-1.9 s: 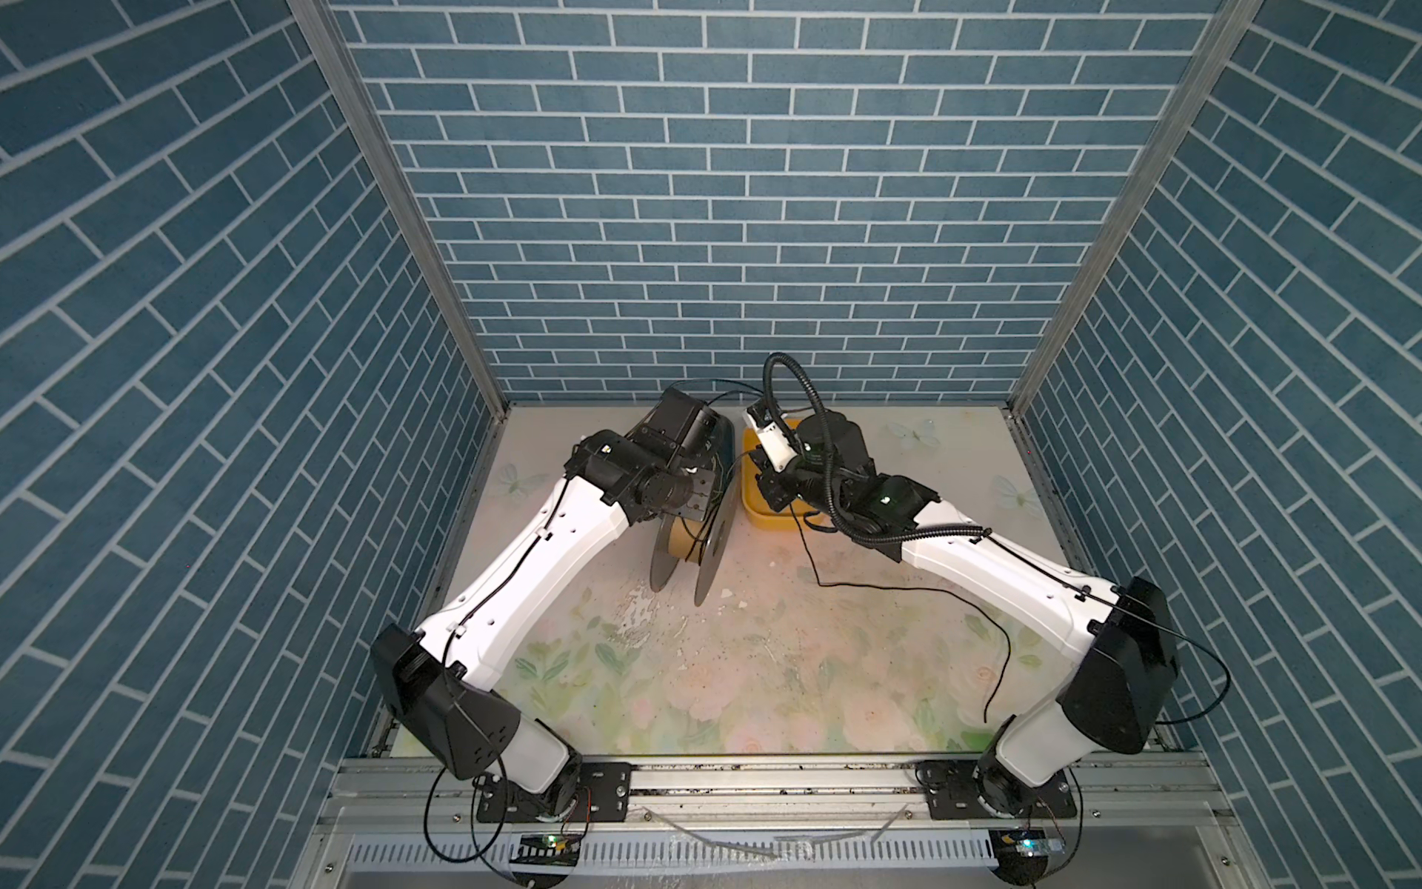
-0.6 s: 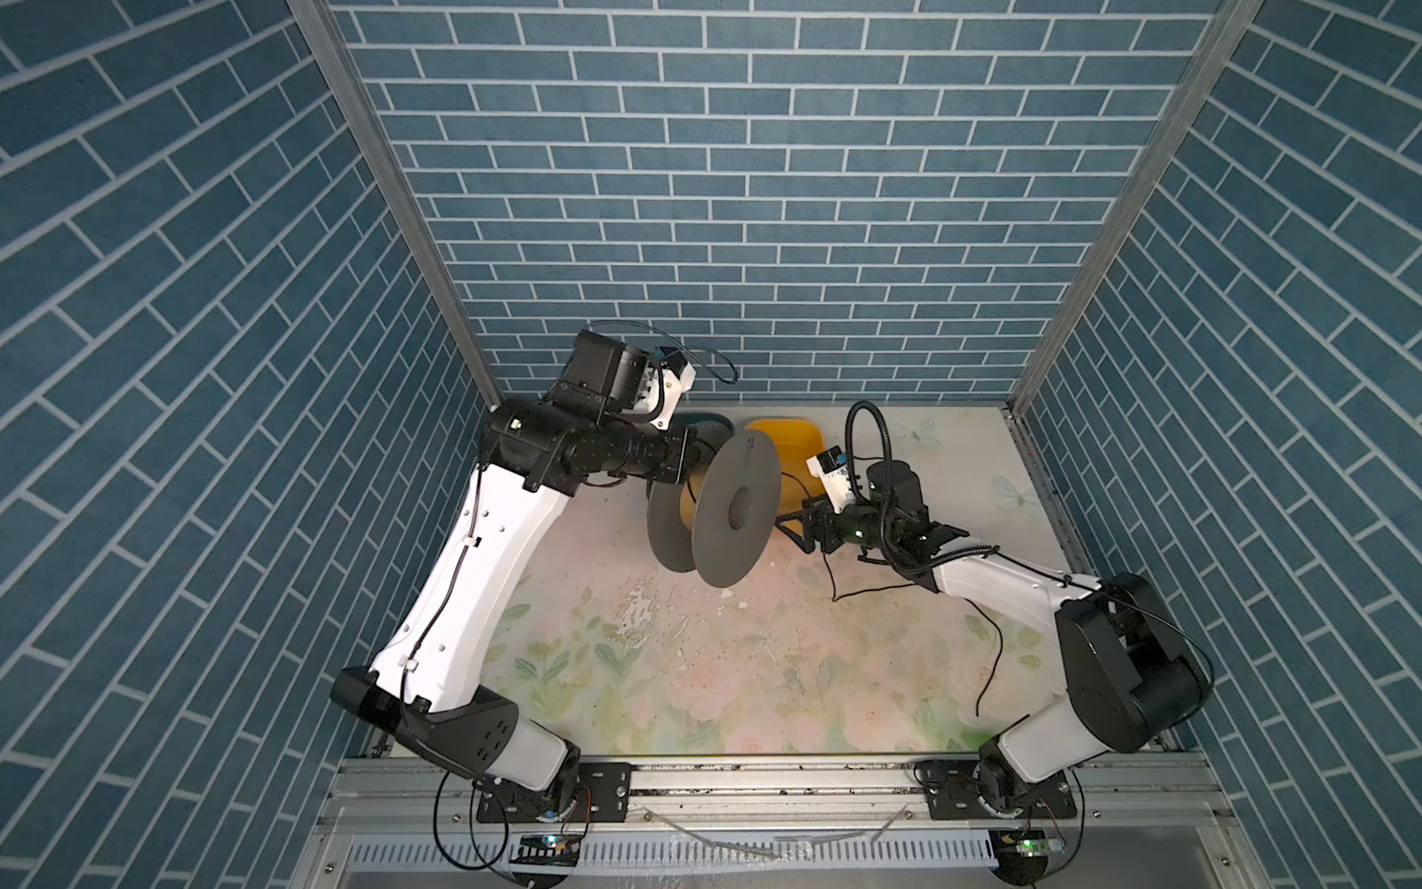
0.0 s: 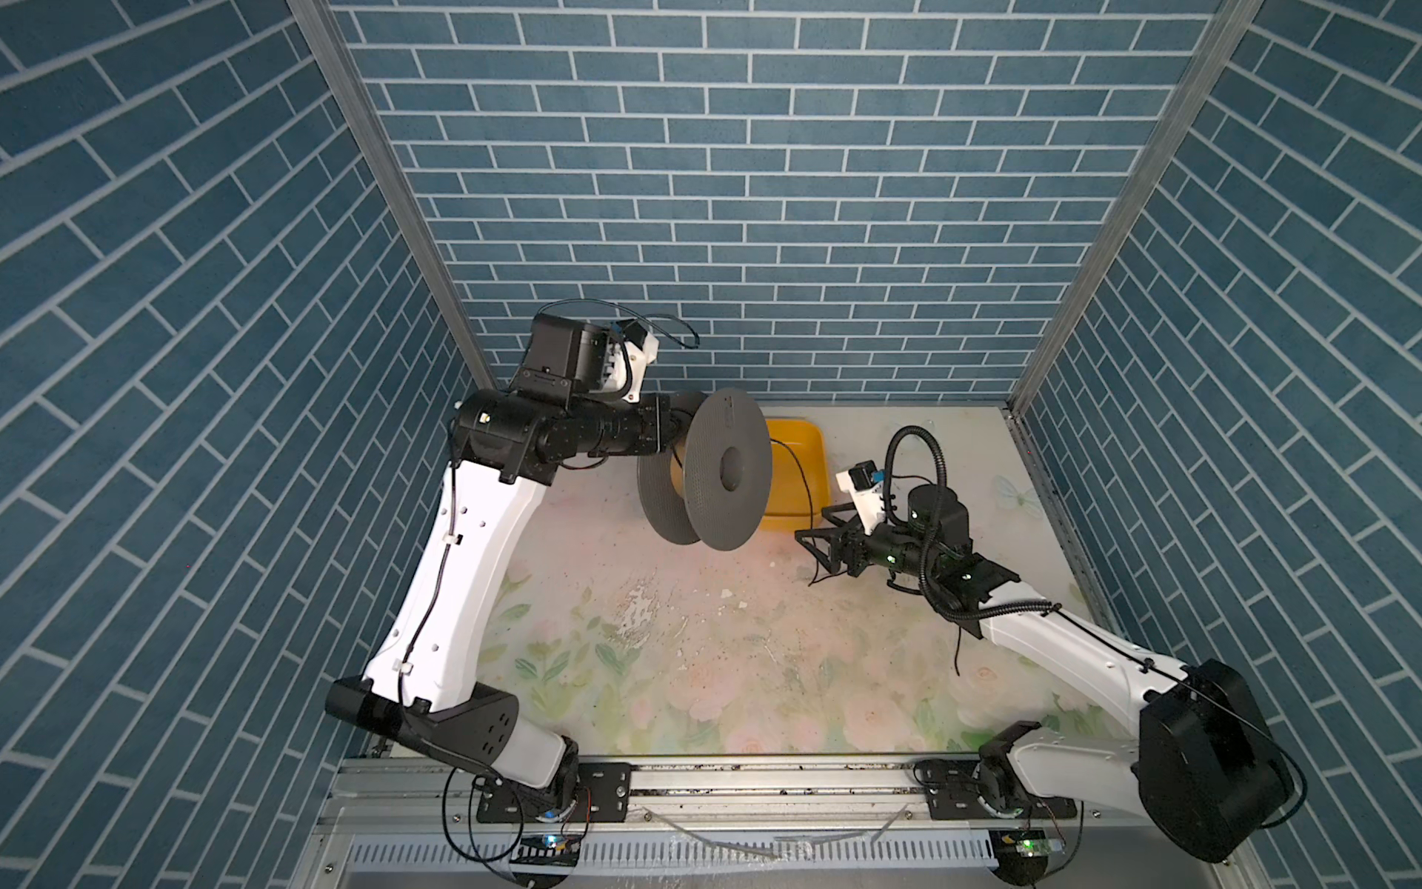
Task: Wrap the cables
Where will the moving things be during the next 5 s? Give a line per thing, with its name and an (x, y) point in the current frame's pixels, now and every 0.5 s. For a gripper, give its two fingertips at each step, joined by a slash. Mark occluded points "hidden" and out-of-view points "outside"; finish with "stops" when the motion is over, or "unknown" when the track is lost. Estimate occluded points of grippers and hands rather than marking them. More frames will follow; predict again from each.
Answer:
grey cable spool: (704, 469) (702, 460) (691, 449) (664, 427) (677, 453) (691, 481) (702, 503) (706, 515) (711, 514) (717, 495) (720, 484)
thin black cable: (813, 533) (807, 520) (791, 509) (755, 509) (751, 510) (748, 511) (752, 512) (767, 514) (773, 511) (769, 498) (768, 495)
robot's left gripper: (679, 426)/(682, 426) (674, 419)/(676, 419) (654, 418)/(656, 417) (623, 401)/(626, 400) (636, 411)/(639, 410) (666, 447)/(669, 447) (701, 468)/(704, 469) (698, 482)/(701, 483) (701, 459)/(703, 461) (706, 441)/(709, 442) (708, 432)/(711, 433)
robot's right gripper: (797, 533)/(822, 513) (793, 543)/(802, 536) (795, 559)/(795, 559) (746, 569)/(747, 568) (715, 543)/(716, 542) (743, 476)/(744, 474) (763, 459)/(764, 458) (788, 460)/(793, 457) (777, 504)/(786, 497) (793, 517)/(820, 497) (815, 520)/(831, 509)

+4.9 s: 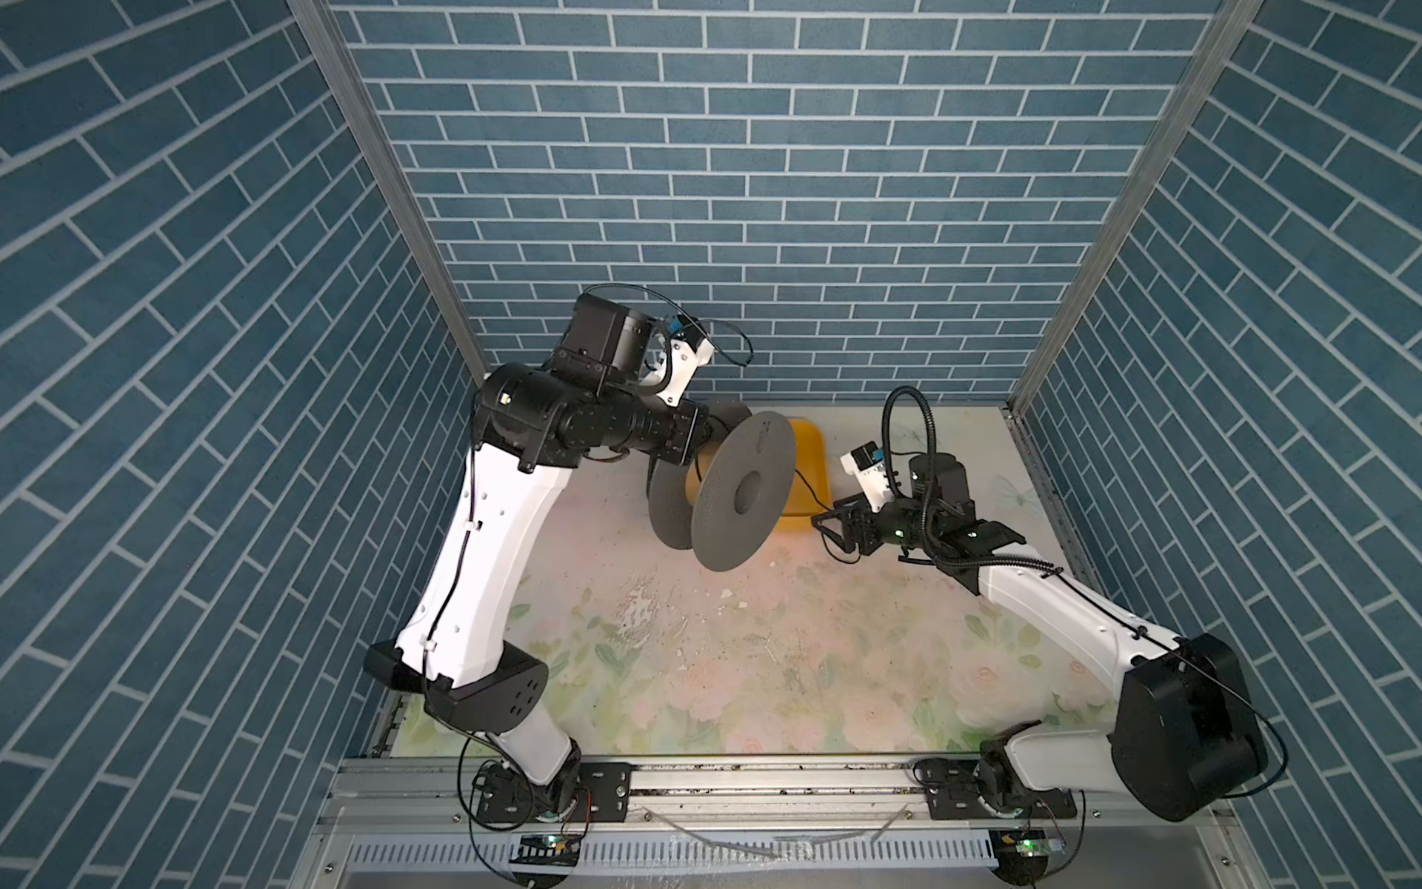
grey cable spool: (720, 487) (722, 473) (729, 449) (711, 449) (711, 451) (714, 456) (716, 465) (720, 476) (720, 487) (724, 487) (720, 503)
thin black cable: (767, 493) (775, 502) (755, 502) (729, 506) (731, 497) (730, 502) (735, 519) (740, 531) (742, 545) (747, 536) (742, 527)
robot's left gripper: (708, 432)/(711, 433) (704, 424)/(706, 424) (700, 412)/(703, 412) (680, 419)/(682, 418) (691, 412)/(694, 412) (702, 420)/(705, 420) (705, 429)/(708, 429) (706, 440)/(709, 440) (707, 451)/(710, 451) (712, 448)/(715, 448) (715, 472)/(717, 472)
robot's right gripper: (812, 520)/(833, 507) (820, 530)/(821, 529) (777, 552)/(778, 552) (738, 539)/(739, 538) (751, 501)/(752, 500) (746, 503)/(747, 502) (743, 507)/(747, 504) (743, 508)/(748, 504) (746, 508)/(747, 507) (752, 492)/(753, 491) (753, 458)/(761, 453)

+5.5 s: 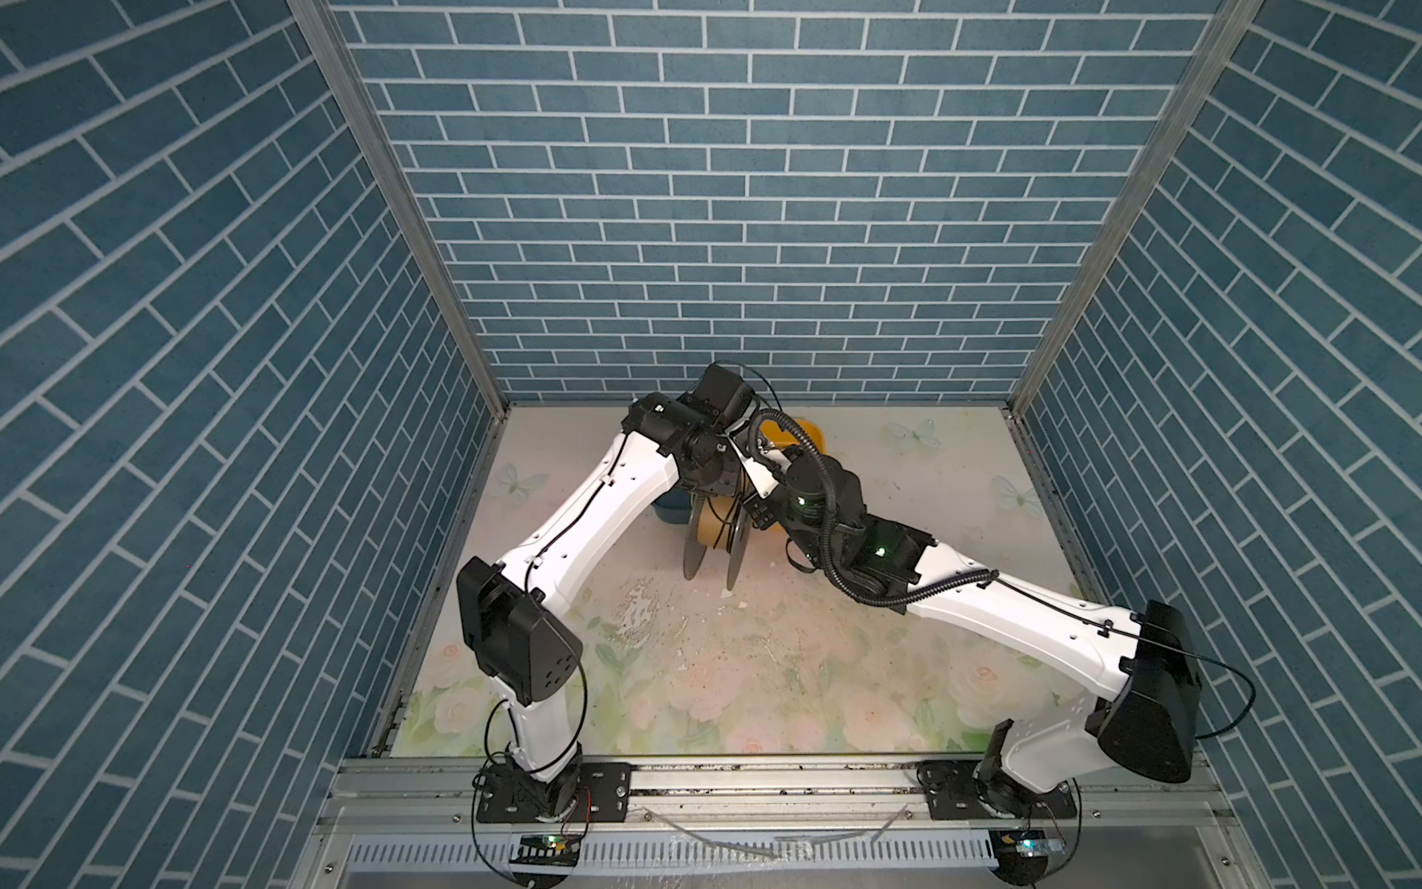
grey cable spool: (715, 520) (715, 522) (714, 523) (713, 522) (718, 525) (720, 527) (737, 521) (765, 502) (776, 481) (770, 471) (771, 469)
thin black cable: (738, 518) (740, 512) (743, 506) (749, 498) (753, 501) (754, 503) (767, 506) (779, 505) (778, 495) (772, 486) (771, 481)
robot's left gripper: (712, 481)/(715, 481) (716, 482)/(718, 483) (705, 483)/(707, 484) (702, 475)/(704, 475) (707, 478)/(709, 478) (708, 478)/(710, 479) (717, 476)/(719, 477) (744, 462)/(746, 462) (747, 455)/(748, 454) stops
robot's right gripper: (748, 450)/(750, 448) (778, 459)/(780, 457) (781, 476)/(789, 469) (781, 497)/(801, 478) (799, 505)/(820, 486) (825, 514)/(837, 504) (844, 525)/(845, 524) (832, 546)/(832, 546) (799, 551)/(800, 551) (785, 538)/(787, 536) (766, 546)/(786, 531)

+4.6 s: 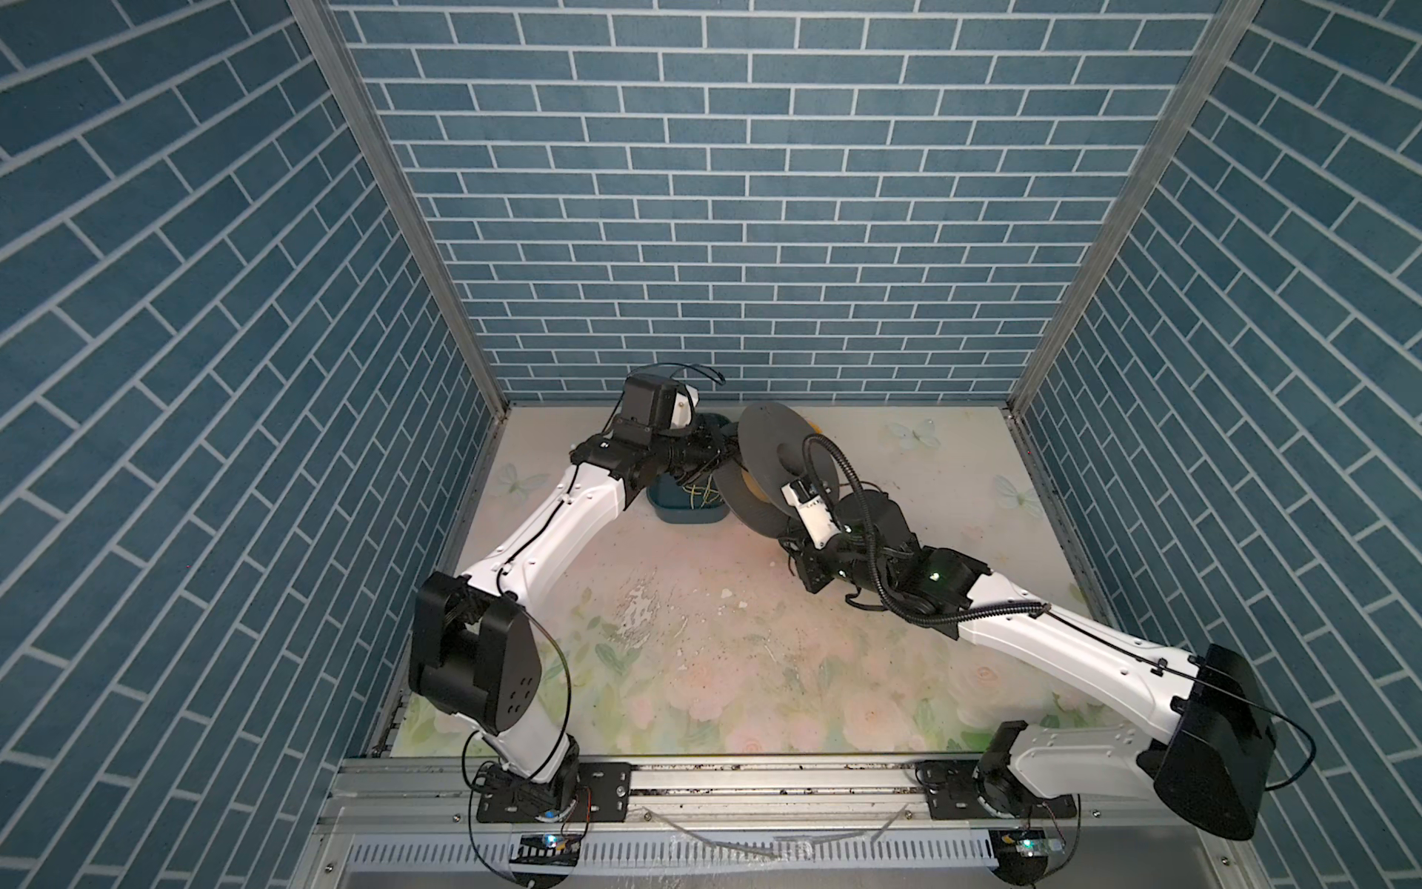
grey cable spool: (769, 469) (771, 469) (774, 476) (779, 506) (773, 505) (769, 510) (769, 511) (769, 511) (771, 501) (776, 476) (781, 448)
robot's left gripper: (739, 449)/(741, 448) (739, 449)/(741, 448) (742, 456)/(743, 455) (749, 478)/(751, 476) (741, 475)/(743, 474) (741, 480)/(743, 479) (740, 477)/(741, 476) (740, 477)/(742, 477) (741, 473)/(743, 472) (737, 449)/(738, 448) (741, 430)/(742, 428)
robot's right gripper: (779, 541)/(786, 536) (764, 546)/(785, 529) (771, 546)/(790, 527) (834, 528)/(865, 507) (872, 490)/(905, 483) (861, 464)/(883, 464) (850, 476)/(867, 472) (840, 472)/(856, 464) (840, 467)/(841, 467) (843, 488)/(844, 488) (818, 512)/(819, 513)

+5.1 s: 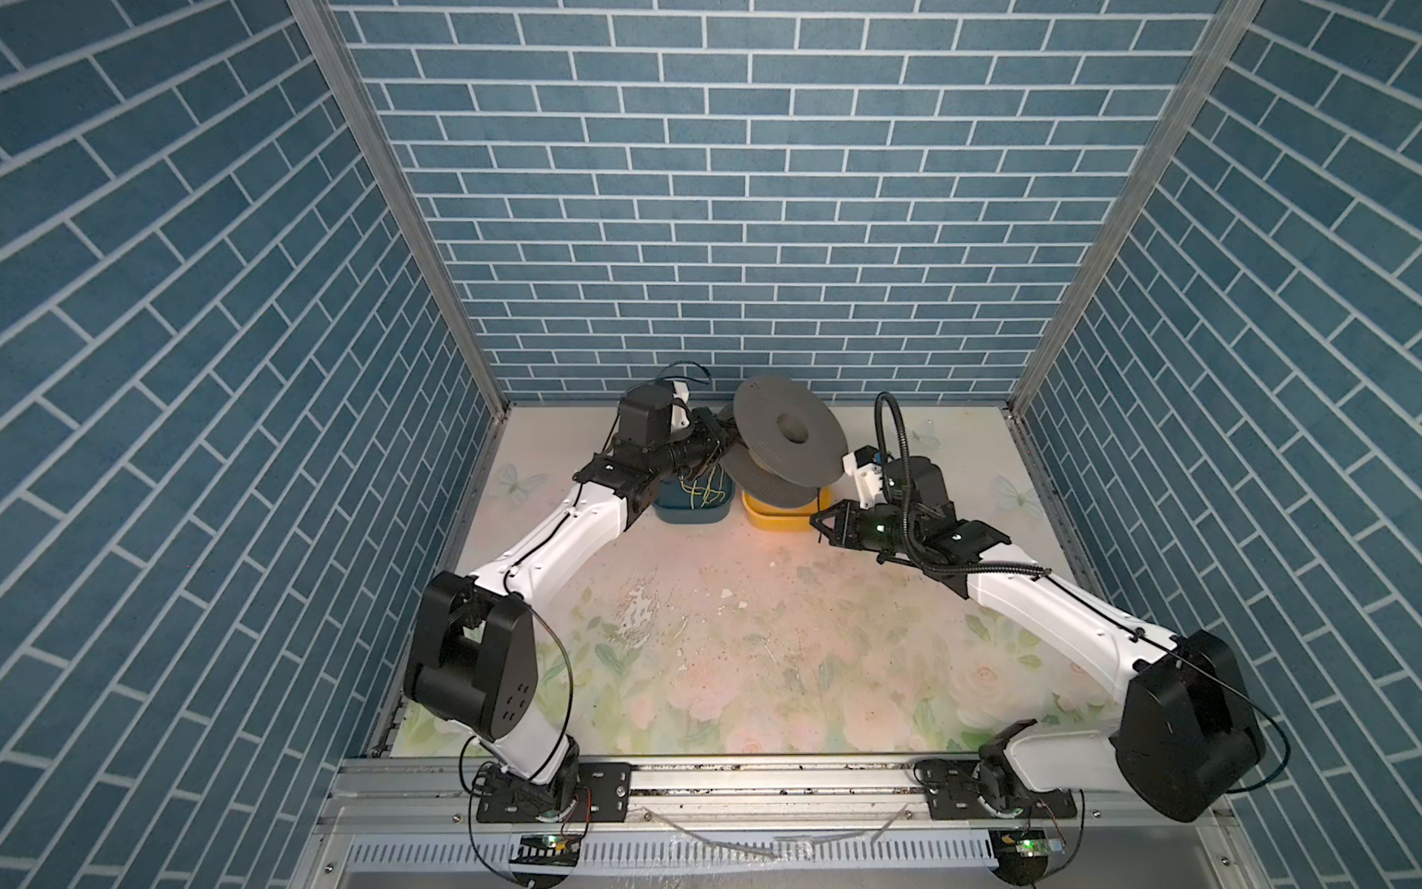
robot's left gripper: (741, 430)/(742, 429) (743, 441)/(744, 440) (754, 439)/(755, 437) (753, 445)/(753, 443) (761, 452)/(761, 450) (761, 453)/(762, 451) (759, 453)/(760, 451) (753, 450)/(754, 449) (749, 448)/(750, 447) (747, 456)/(747, 454) (753, 467)/(754, 466)
robot's right gripper: (813, 519)/(813, 519) (792, 493)/(792, 494) (780, 470)/(780, 471) (776, 456)/(776, 457) (775, 465)/(779, 468) (776, 471)/(781, 475) (779, 478)/(788, 484) (783, 495)/(796, 498) (823, 511)/(839, 515) (853, 505)/(867, 513) (862, 472)/(873, 485)

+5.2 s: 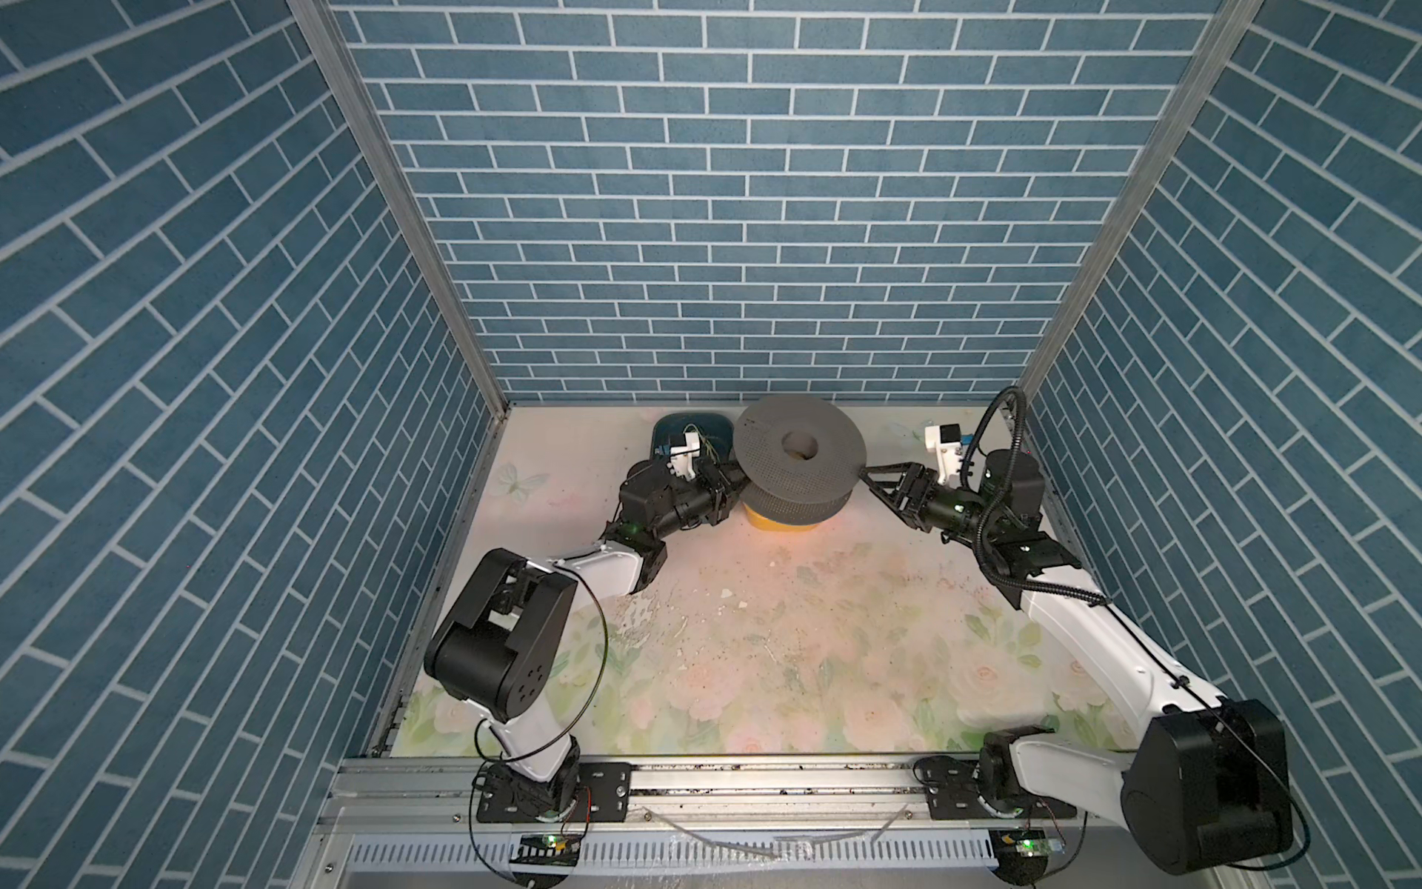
grey cable spool: (798, 460) (802, 471) (805, 479) (804, 493) (804, 520) (806, 543) (811, 559) (816, 570) (815, 580) stops
thin black cable: hidden hidden hidden (804, 480) (803, 508) (799, 528) (794, 547) (796, 565) (800, 574) (800, 580) (805, 586)
robot's left gripper: (758, 468)/(758, 467) (763, 479)/(764, 478) (771, 489)/(771, 487) (771, 511)/(774, 504) (761, 546)/(764, 536) (754, 576)/(762, 564) (749, 600)/(759, 587) (744, 597)/(754, 585) (740, 585)/(751, 572) (736, 573)/(750, 561) (730, 575)/(745, 563)
robot's right gripper: (862, 471)/(871, 485) (863, 463)/(866, 474) (857, 469)/(857, 473) (854, 475)/(854, 476) (850, 505)/(850, 506) (851, 525)/(851, 526) (852, 536)/(852, 537) (857, 545)/(857, 547) (857, 566)/(858, 567) (853, 569)/(853, 571) (857, 575)/(860, 589)

